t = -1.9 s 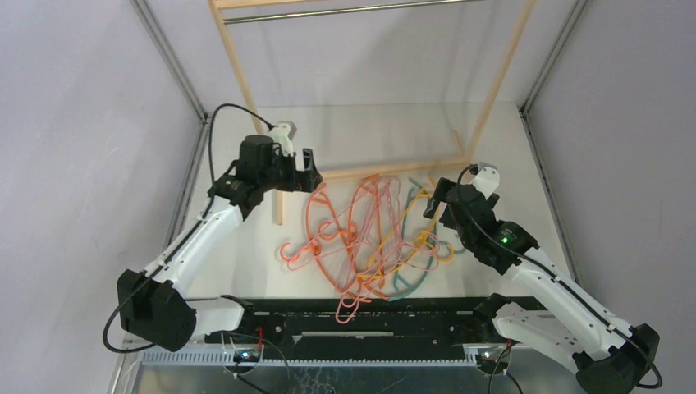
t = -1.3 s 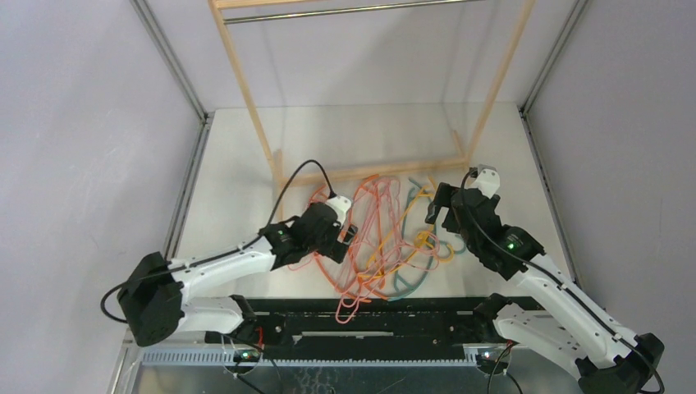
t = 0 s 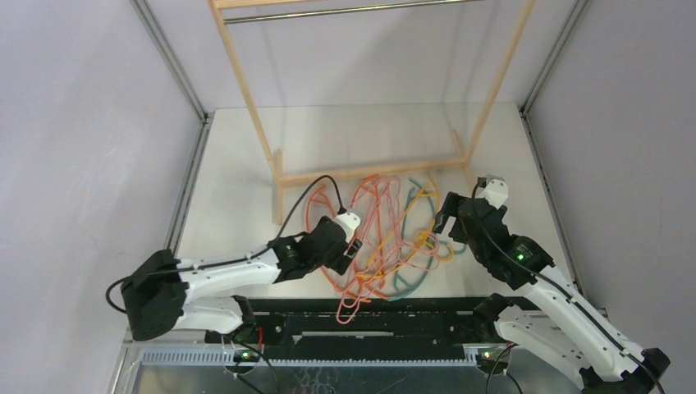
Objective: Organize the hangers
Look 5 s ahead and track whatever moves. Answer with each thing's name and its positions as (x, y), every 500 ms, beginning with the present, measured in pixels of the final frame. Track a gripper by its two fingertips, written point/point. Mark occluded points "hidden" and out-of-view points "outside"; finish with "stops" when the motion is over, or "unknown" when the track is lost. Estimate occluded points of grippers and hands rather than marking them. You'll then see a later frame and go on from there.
pink wire hanger: (331, 239) (331, 239) (331, 239) (330, 234) (331, 211) (335, 122) (321, 101) (315, 96) (311, 93) (271, 93) (294, 87)
robot's left gripper: (331, 242)/(350, 257) (327, 239)/(346, 253) (326, 246)/(343, 258) (333, 255)/(335, 256) (344, 227)/(344, 227) (338, 131)/(338, 131) (328, 120)/(328, 120) (321, 104)/(321, 104) (319, 106)/(319, 106) (289, 116)/(290, 116) (275, 131)/(303, 122)
robot's right gripper: (438, 216)/(469, 223) (437, 217)/(467, 225) (440, 219)/(470, 227) (442, 221)/(473, 230) (444, 226)/(474, 235) (453, 223)/(482, 234) (454, 223)/(484, 234) (453, 219)/(482, 230) (456, 218)/(485, 229) stops

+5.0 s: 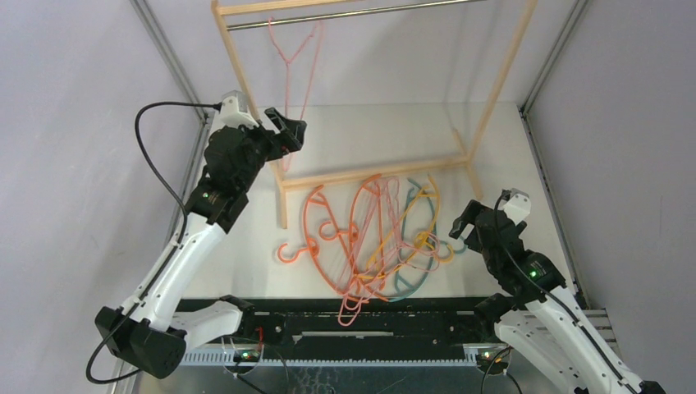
pink wire hanger: (296, 87) (285, 97) (290, 77) (291, 93) (284, 88) (298, 93) (292, 97) (291, 96) (295, 92) (297, 88) (290, 84)
robot's left gripper: (275, 131)/(303, 122) (274, 137)/(307, 140) (271, 165)/(307, 170) (337, 237)/(361, 255) (385, 246)/(404, 265) (392, 253)/(405, 266) (387, 250)/(395, 259) (386, 250)/(393, 256) (381, 249)/(383, 250) (380, 244)/(380, 245) (375, 238)/(388, 249)

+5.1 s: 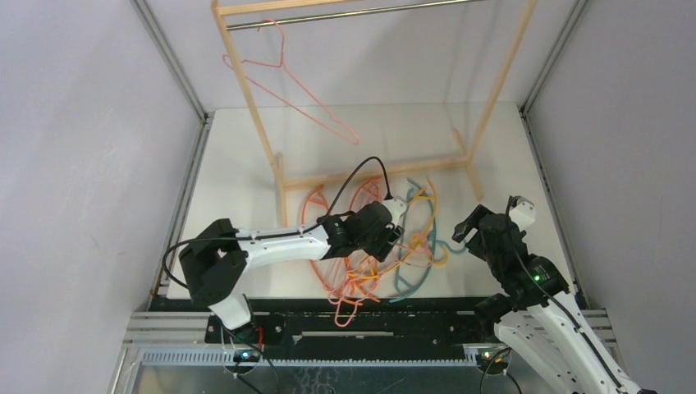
pink wire hanger: (288, 83) (291, 90) (288, 89) (289, 93) (290, 93) (289, 98) (287, 98) (286, 99) (284, 97) stops
pink wire hanger: (365, 237) (365, 237) (365, 237) (365, 237) (365, 237) (365, 237) (364, 239) (366, 233) (366, 225) (357, 219) (355, 185)
robot's left gripper: (375, 236)/(390, 249) (380, 239)/(393, 250) (379, 246)/(392, 258) (389, 240)/(402, 253) (385, 236)/(396, 245) (386, 240)/(394, 246) (385, 240)/(390, 245) (386, 232)/(388, 233) (382, 209)/(382, 209) (355, 207)/(355, 207) (349, 176)/(349, 176)

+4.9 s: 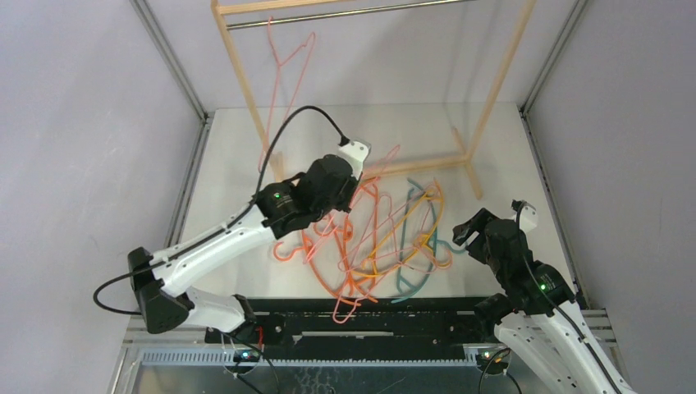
pink wire hanger: (283, 95) (283, 93) (283, 92) (282, 90) (282, 85) (283, 83) (282, 87) (279, 91) (281, 91) (297, 83) (295, 83)
pink wire hanger: (350, 201) (368, 140) (372, 96) (357, 70) (347, 61) (347, 62) (340, 71) (332, 83) stops
robot's left gripper: (351, 187)/(351, 187) (365, 119)/(365, 119) (361, 89)/(361, 89) (345, 59)/(345, 59) (336, 45)/(336, 45) (336, 49)/(336, 49) (333, 52)/(333, 52) (328, 60)/(329, 60) (327, 92)/(346, 93) (289, 102)/(328, 105) (364, 205)/(393, 229)

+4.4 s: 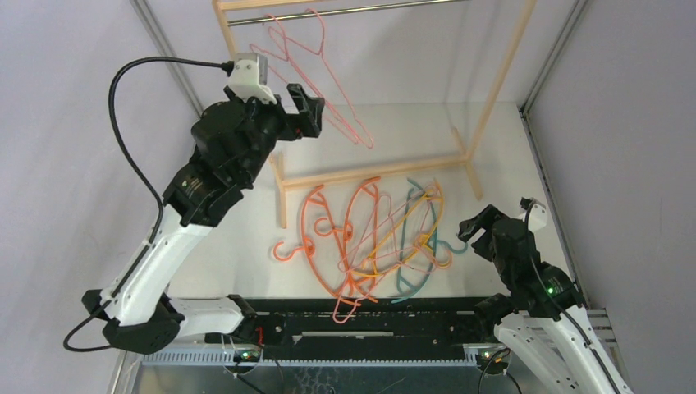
pink wire hanger: (298, 83) (296, 83) (293, 83) (293, 82) (285, 93) (294, 89) (294, 92) (286, 94) (289, 96) (280, 92) (278, 89)
pink wire hanger: (396, 234) (396, 234) (396, 234) (396, 234) (396, 234) (396, 234) (387, 233) (380, 216) (366, 207) (364, 204) (363, 203)
pink wire hanger: (374, 259) (374, 259) (374, 259) (374, 259) (374, 259) (374, 259) (376, 260) (378, 254) (375, 243) (374, 238) (375, 236)
robot's left gripper: (283, 98)/(323, 99) (357, 185)/(389, 207) (370, 244)/(389, 269) (383, 235)/(398, 260) (383, 235)/(396, 256) (382, 241)/(394, 261) (384, 251)/(384, 251) (382, 233)/(382, 233) (367, 222)/(367, 222) (367, 216)/(367, 216) (367, 215)/(367, 215)
robot's right gripper: (463, 223)/(486, 238) (464, 225)/(486, 239) (464, 226)/(486, 240) (464, 226)/(486, 240) (463, 226)/(485, 241) (463, 226)/(485, 241) (463, 228)/(485, 242) (465, 230)/(486, 244) (461, 232)/(482, 245) (418, 235)/(435, 239) (380, 247)/(399, 247)

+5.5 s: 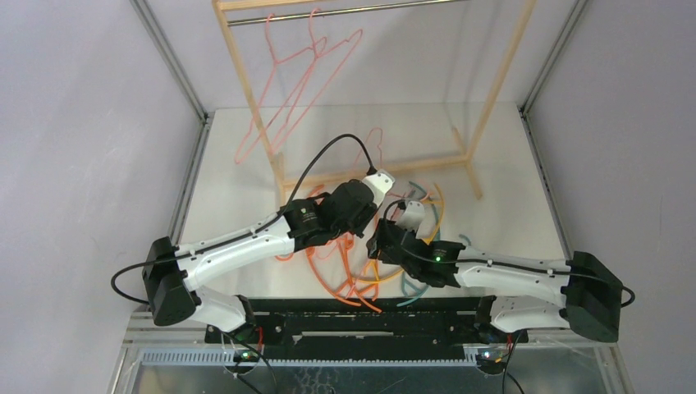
pink wire hanger: (277, 86) (278, 84) (284, 84) (282, 83) (278, 81) (277, 81) (277, 81) (277, 86) (281, 92) (286, 90) (291, 83)
pink wire hanger: (315, 78) (315, 78) (321, 81) (318, 80) (316, 78) (318, 77) (316, 75) (310, 82) (303, 88) (307, 86) (309, 84)
pink wire hanger: (361, 202) (358, 202) (354, 200) (367, 186) (386, 145) (404, 86) (396, 71) (376, 77) (341, 89) stops
pink wire hanger: (376, 235) (376, 235) (383, 229) (415, 231) (441, 234) (454, 234) (458, 234) (460, 234) (457, 233) (457, 202) (448, 153)
robot's left gripper: (366, 214)/(366, 214) (365, 213)/(365, 213) (361, 212)/(361, 212) (367, 211)/(367, 211) (417, 140)/(417, 140) (417, 100)/(417, 100) (408, 76)/(408, 76) (389, 85)/(389, 85) (358, 92)/(358, 92) (341, 108)/(360, 95) (333, 124)/(354, 119)
robot's right gripper: (368, 243)/(386, 245) (369, 244)/(382, 246) (374, 241)/(374, 241) (409, 242)/(409, 242) (441, 246)/(441, 246) (448, 244)/(448, 244) (449, 244)/(449, 244) (452, 245)/(452, 245) (451, 245)/(451, 245) (448, 233)/(448, 233) (443, 172)/(443, 172)

